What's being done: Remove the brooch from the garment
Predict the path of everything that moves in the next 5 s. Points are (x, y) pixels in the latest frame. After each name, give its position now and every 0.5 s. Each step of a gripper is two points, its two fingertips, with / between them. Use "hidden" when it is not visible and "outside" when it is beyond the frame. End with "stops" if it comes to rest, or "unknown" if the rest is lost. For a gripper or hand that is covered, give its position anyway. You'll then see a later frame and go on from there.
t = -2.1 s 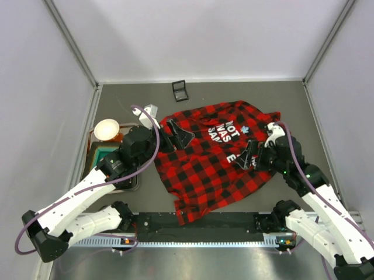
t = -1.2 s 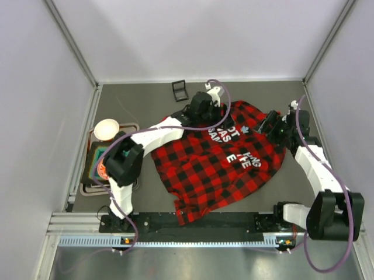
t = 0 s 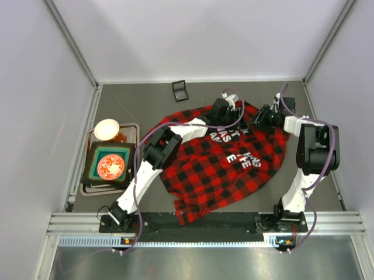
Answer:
robot's left gripper: (243, 127)/(248, 127) (243, 128)/(247, 128) (241, 129)/(248, 128) (235, 129)/(241, 131) (234, 127)/(240, 130) (237, 128)/(241, 130) (237, 128)/(245, 131) (239, 128)/(244, 130) (240, 129)/(243, 130) (238, 129)/(244, 131) (236, 127)/(243, 129)
robot's right gripper: (248, 123)/(252, 127) (247, 125)/(251, 128) (244, 124)/(246, 127) (241, 125)/(243, 128) (241, 124)/(243, 128) (241, 124)/(243, 128) (241, 124)/(244, 128) (242, 123)/(244, 127) (241, 122)/(245, 127) (239, 119)/(242, 125) (237, 117)/(241, 123)

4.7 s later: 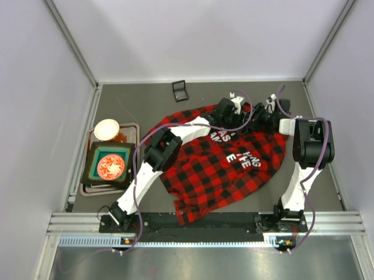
robot's left gripper: (237, 128)/(245, 130) (235, 126)/(240, 127) (235, 127)/(239, 127) (236, 127)/(239, 127) (232, 127)/(239, 127) (227, 126)/(233, 128) (226, 126)/(230, 128) (229, 123)/(235, 128) (231, 124)/(235, 129) (230, 125)/(233, 127) (231, 122)/(236, 124)

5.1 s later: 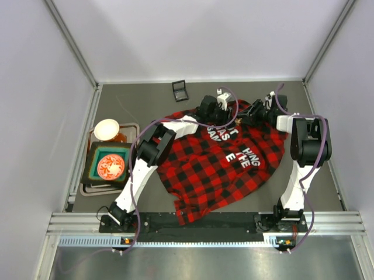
robot's right gripper: (237, 115)/(240, 120) (237, 115)/(242, 120) (239, 112)/(242, 115) (238, 114)/(242, 117) (238, 115)/(242, 117) (238, 115)/(241, 117) (238, 115)/(241, 117) (240, 120)/(242, 122) (242, 119)/(242, 120) (241, 123)/(241, 123) (238, 122)/(239, 123)

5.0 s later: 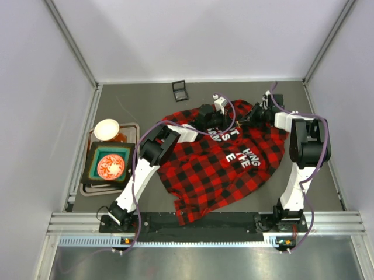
small leaf-shaped brooch: (238, 124) (238, 125) (241, 125) (241, 125) hidden hidden hidden (244, 129) (243, 128) (241, 124) (239, 113)
robot's left gripper: (238, 125)/(238, 125) (238, 125)/(238, 125) (239, 127)/(239, 127) (240, 127)/(240, 127) (240, 128)/(240, 128) (242, 129)/(245, 131) (242, 133)/(246, 135) (228, 128)/(233, 129) (223, 135)/(227, 135) (220, 139)/(224, 139) (220, 140)/(224, 140)
robot's right gripper: (238, 122)/(239, 123) (238, 122)/(239, 123) (238, 117)/(243, 123) (238, 118)/(241, 122) (239, 123)/(243, 129) (237, 122)/(242, 128) (240, 127)/(243, 132) (243, 131)/(244, 132) (243, 132)/(243, 132) (240, 128)/(240, 128) (238, 118)/(238, 118)

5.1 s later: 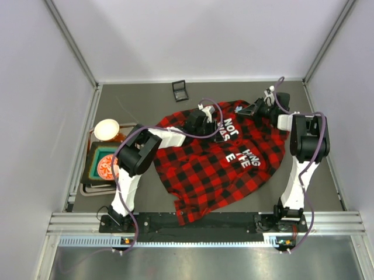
small leaf-shaped brooch: (238, 110) (217, 126) (196, 154) (194, 159) (193, 157) (193, 157) (193, 156) (188, 157) (181, 158) (175, 159) (175, 158)
robot's left gripper: (219, 140)/(224, 140) (209, 135)/(218, 136) (179, 136)/(187, 138) (186, 158)/(191, 159) (187, 156)/(192, 157) (192, 158)/(193, 158) (192, 158)/(193, 158) (188, 157)/(188, 157) (177, 151)/(178, 151) (173, 159)/(174, 158) (173, 158)/(173, 158)
robot's right gripper: (238, 113)/(238, 113) (213, 127)/(213, 127) (196, 162)/(196, 162) (196, 162)/(196, 162) (195, 160)/(195, 160) (194, 160)/(194, 160) (193, 160)/(193, 160) (198, 161)/(201, 157) (188, 164)/(196, 152) (178, 159)/(183, 147) (173, 162)/(177, 151)

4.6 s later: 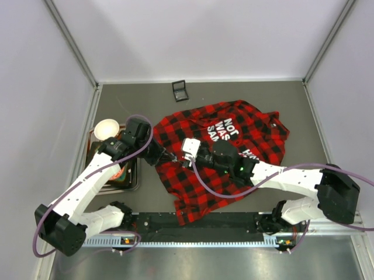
small leaf-shaped brooch: (174, 159) (175, 158) (175, 157) (175, 158) hidden hidden (175, 154) (183, 160) (187, 157) (188, 154) (187, 152)
robot's left gripper: (173, 159)/(173, 158) (173, 157)/(173, 157) (173, 156)/(174, 156) (173, 157)/(173, 157) (172, 156)/(172, 156) (171, 155)/(172, 155) (159, 149)/(169, 142) (153, 144)/(169, 141) (177, 152)/(182, 152) (182, 153)/(184, 153) (184, 154)/(186, 154)
robot's right gripper: (177, 159)/(181, 147) (174, 163)/(177, 152) (173, 159)/(175, 155) (174, 159)/(175, 157) (173, 156)/(173, 156) (173, 155)/(173, 155) (178, 155)/(178, 155) (184, 161)/(184, 161) (191, 159)/(191, 159) (190, 156)/(190, 156) (190, 154)/(190, 154)

